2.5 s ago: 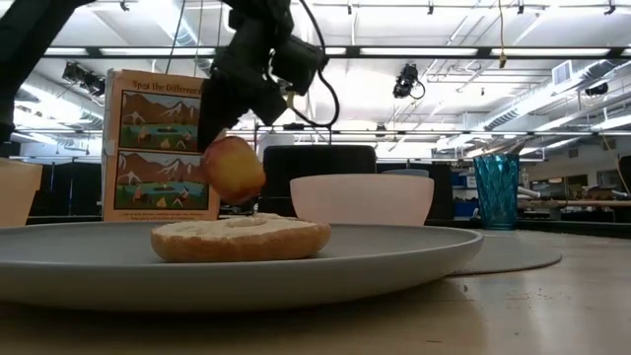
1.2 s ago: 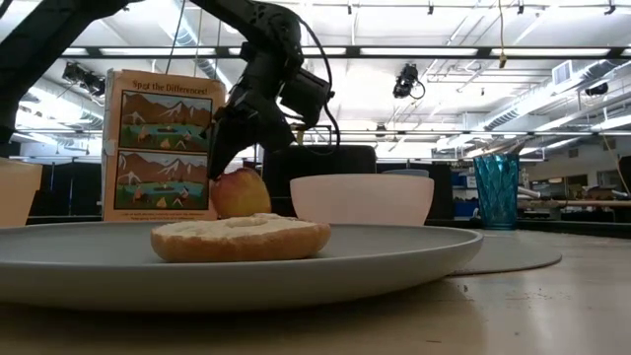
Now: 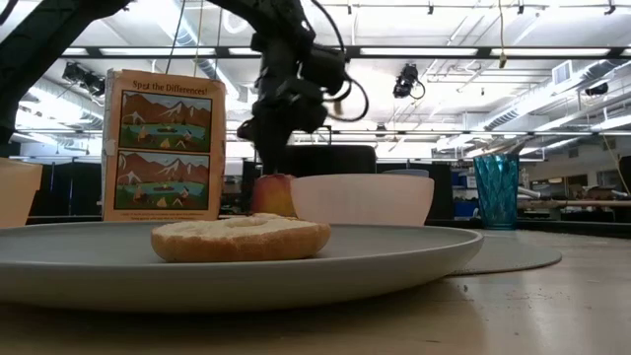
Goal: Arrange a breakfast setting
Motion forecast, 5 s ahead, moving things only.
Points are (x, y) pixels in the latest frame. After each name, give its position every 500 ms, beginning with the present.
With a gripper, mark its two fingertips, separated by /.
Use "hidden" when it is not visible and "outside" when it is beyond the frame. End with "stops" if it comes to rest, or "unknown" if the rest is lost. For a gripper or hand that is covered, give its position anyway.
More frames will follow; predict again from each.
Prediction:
blue translucent cup: (497, 191) (497, 191) (497, 191) (497, 191) (497, 191) (497, 191) (497, 191) (493, 191) (474, 178) (460, 174) (453, 184)
metal spoon: (502, 185) (502, 185) (502, 185) (502, 185) (502, 185) (502, 185) (502, 185) (498, 185) (479, 173) (465, 169) (458, 179)
robot's left gripper: (269, 170)/(275, 166) (289, 140)/(295, 135) (298, 82)/(303, 75) (302, 13)/(305, 4) (298, 19)/(300, 12) (286, 38)/(287, 34) (282, 40)/(283, 37) (281, 42)/(282, 38) (279, 43)/(280, 39) (277, 46)/(278, 41) (274, 48)/(275, 44)
robot's right gripper: outside outside (419, 31)/(429, 41) (457, 95)/(479, 94) (475, 100)/(502, 99) (506, 125)/(534, 123) (499, 156)/(524, 157) (496, 168)/(507, 170) (491, 158)/(493, 159) (475, 158)/(477, 158) (470, 174)/(473, 174)

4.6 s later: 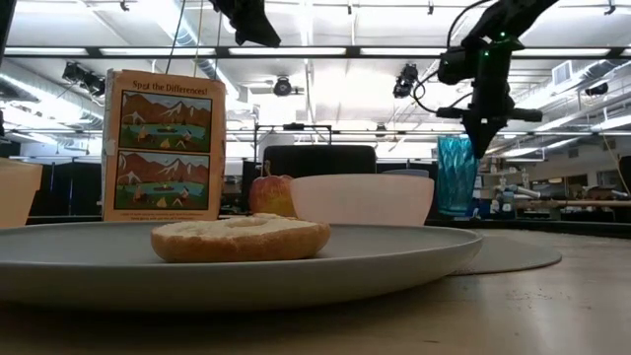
blue translucent cup: (457, 175) (452, 186) (452, 186) (452, 186) (452, 186) (458, 187) (473, 188) stops
metal spoon: (462, 170) (456, 181) (456, 181) (456, 181) (456, 181) (460, 182) (470, 181) (470, 157) (461, 92) (481, 46) (558, 93)
robot's left gripper: (277, 46)/(278, 41) (273, 49)/(275, 45) (274, 49)/(275, 45) (284, 33)/(286, 26) (302, 4)/outside (304, 1)/outside (304, 1)/outside (306, 1)/outside outside outside outside
robot's right gripper: (476, 158)/(477, 158) (467, 173)/(472, 174) (460, 150)/(479, 153) (456, 140)/(477, 145) (451, 151)/(469, 156) (458, 148)/(468, 150) (455, 148)/(457, 149) (457, 119)/(457, 120) (453, 46)/(454, 46) outside (487, 83)/(489, 83)

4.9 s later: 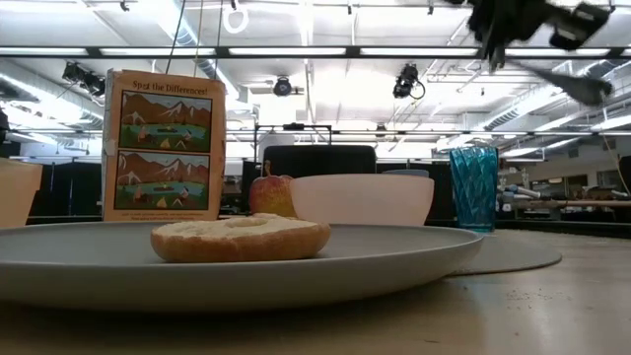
metal spoon: (560, 80) (551, 146) (541, 213) (540, 240) (540, 240) (541, 240) (506, 225) (481, 227) (487, 238) stops
robot's left gripper: outside outside outside outside outside outside outside outside outside (221, 39)/(226, 31) (215, 78)/(216, 72)
robot's right gripper: (487, 57)/(489, 58) (499, 162)/(501, 162) (493, 210)/(497, 210) (471, 215)/(483, 216) (508, 216)/(528, 216) (521, 247)/(536, 246) (504, 223)/(508, 223) (468, 237)/(476, 238) (459, 202)/(473, 205) (433, 61)/(439, 77) (433, 33)/(435, 60)

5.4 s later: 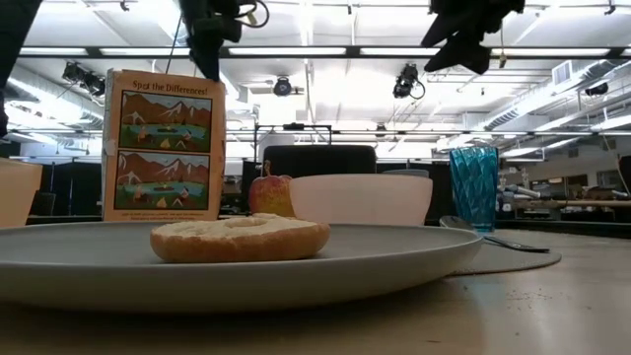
orange cereal box: (164, 150) (168, 144) (172, 117) (169, 47) (215, 2) (243, 0) (273, 0) (317, 0) (408, 15) (469, 68) (459, 64)
robot's left gripper: (215, 86)/(217, 81) (198, 119)/(201, 114) (211, 79)/(211, 79) (189, 4)/(189, 4) outside outside outside outside outside outside outside
robot's right gripper: (423, 47)/(426, 70) (411, 52)/(414, 72) (397, 7)/(396, 26) (395, 14)/(398, 33) (332, 0)/(332, 39) outside/(319, 7) outside outside outside/(449, 9) (507, 15)/(494, 40) (481, 3)/(466, 26)

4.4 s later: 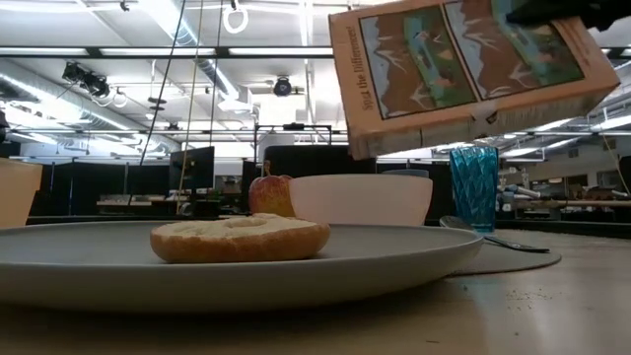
orange cereal box: (471, 69) (461, 64) (451, 60) (441, 55) (448, 61) (424, 61) (434, 60) (447, 62) (422, 76) (419, 76) (439, 65)
robot's right gripper: (506, 19)/(493, 45) (486, 8)/(472, 31) outside/(470, 21) outside/(467, 12) outside/(473, 18) outside/(451, 21) outside/(460, 20) outside/(472, 21) (457, 23)/(446, 42) (454, 10)/(440, 33) (473, 10)/(460, 32)

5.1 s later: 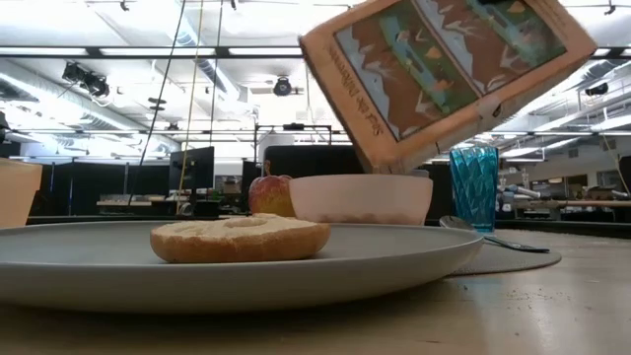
orange cereal box: (443, 63) (476, 71) (523, 20) hidden hidden hidden hidden hidden hidden (298, 17) (231, 64)
robot's left gripper: outside outside outside outside outside outside outside outside outside outside (226, 29)/(226, 29)
robot's right gripper: (479, 0)/(466, 24) (512, 9)/(499, 36) outside/(541, 23) outside outside outside outside outside outside outside outside

